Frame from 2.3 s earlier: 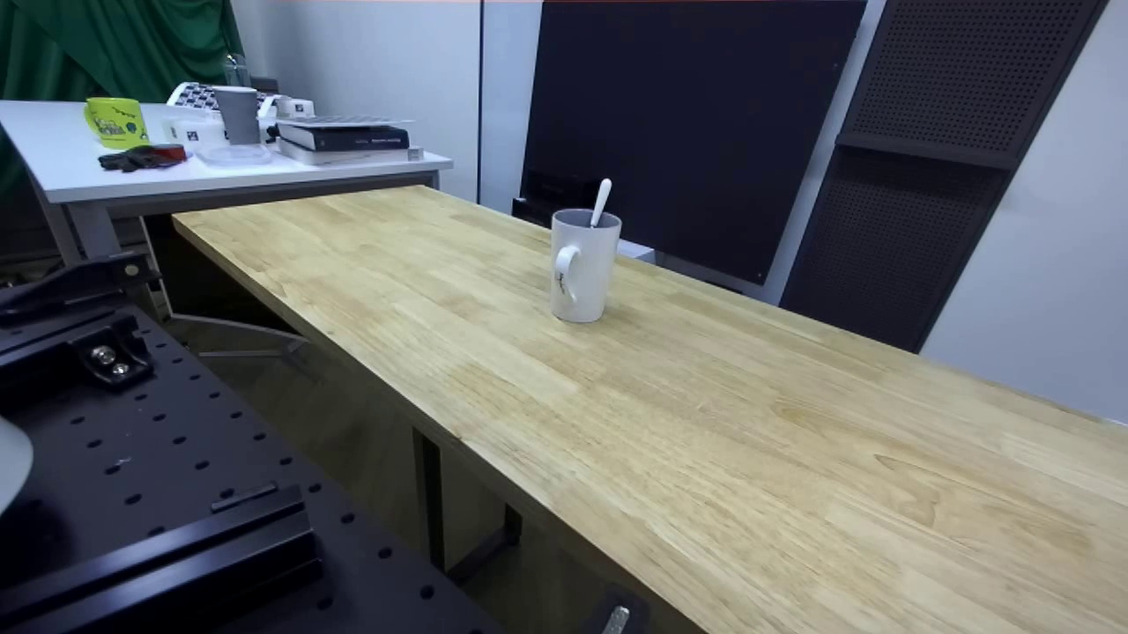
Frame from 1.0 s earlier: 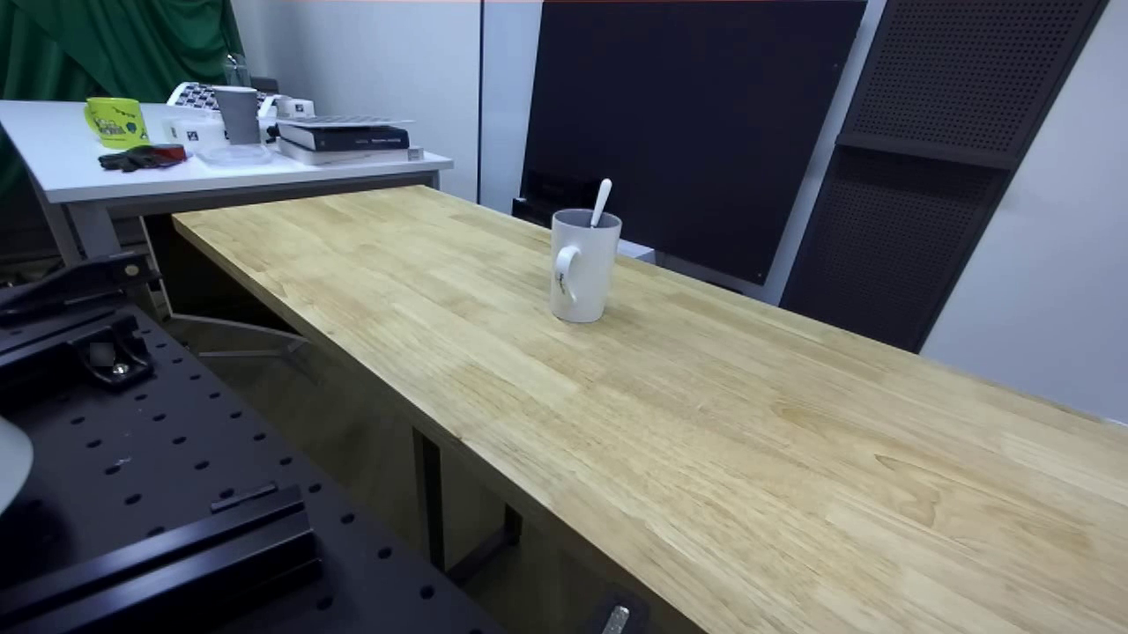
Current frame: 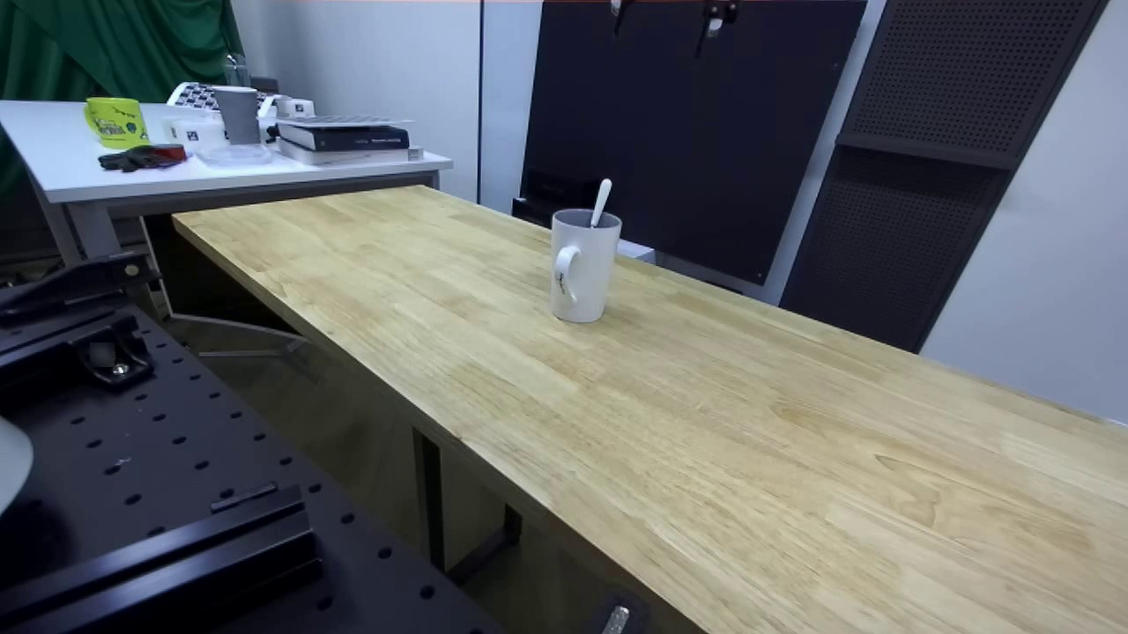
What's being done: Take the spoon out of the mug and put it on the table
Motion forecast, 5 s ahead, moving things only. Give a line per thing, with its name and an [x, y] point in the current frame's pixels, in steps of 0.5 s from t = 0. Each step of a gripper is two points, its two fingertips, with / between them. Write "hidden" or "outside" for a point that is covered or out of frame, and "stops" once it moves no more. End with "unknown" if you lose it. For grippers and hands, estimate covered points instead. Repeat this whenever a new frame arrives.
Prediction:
metal spoon with white handle: [590, 247] [590, 247] [590, 247] [590, 247] [590, 247] [590, 247] [591, 246] [592, 245] [596, 223] [612, 162] [620, 99]
black two-finger gripper: [615, 35]/[696, 56] [594, 72]/[673, 95] [574, 108]/[650, 134] [558, 142]/[632, 170] [566, 167]/[636, 192] [569, 184]/[639, 206] [578, 190]/[634, 208] [591, 196]/[618, 202] [598, 178]/[615, 182] [615, 116]/[630, 120] [622, 49]/[638, 53]

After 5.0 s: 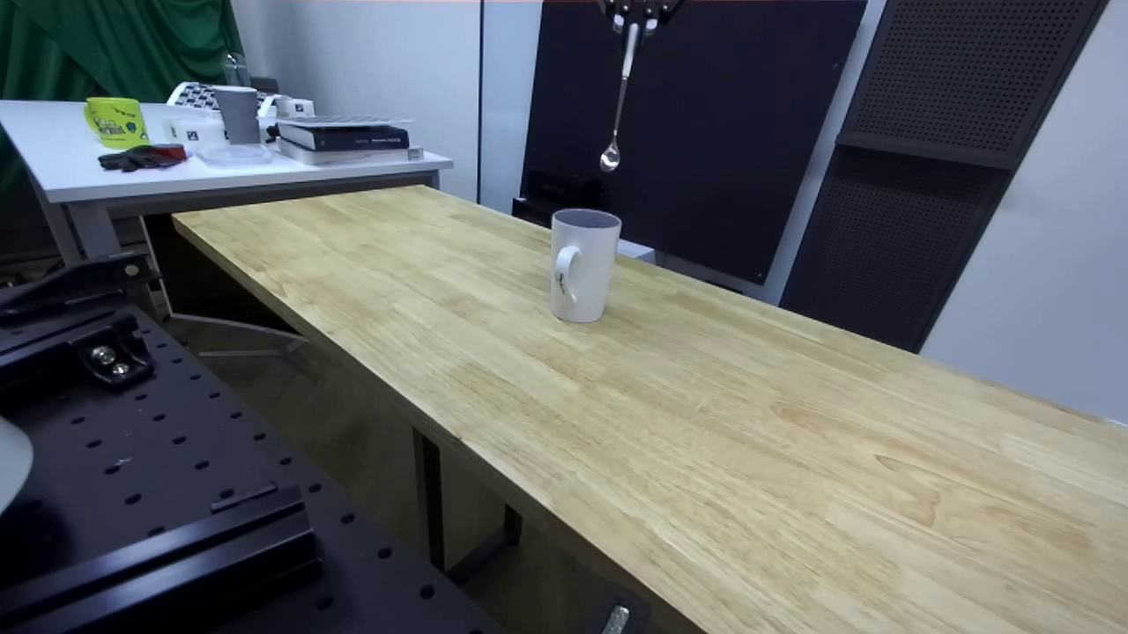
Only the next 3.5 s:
metal spoon with white handle: [620, 99] [562, 85] [483, 100] [413, 131] [397, 168] [400, 202] [420, 262] [420, 262]
black two-finger gripper: [622, 49]/[638, 53] [564, 40]/[578, 43] [488, 58]/[502, 62] [422, 92]/[434, 99] [402, 130]/[417, 138] [407, 167]/[421, 172] [407, 171]/[448, 190] [435, 123]/[501, 142]

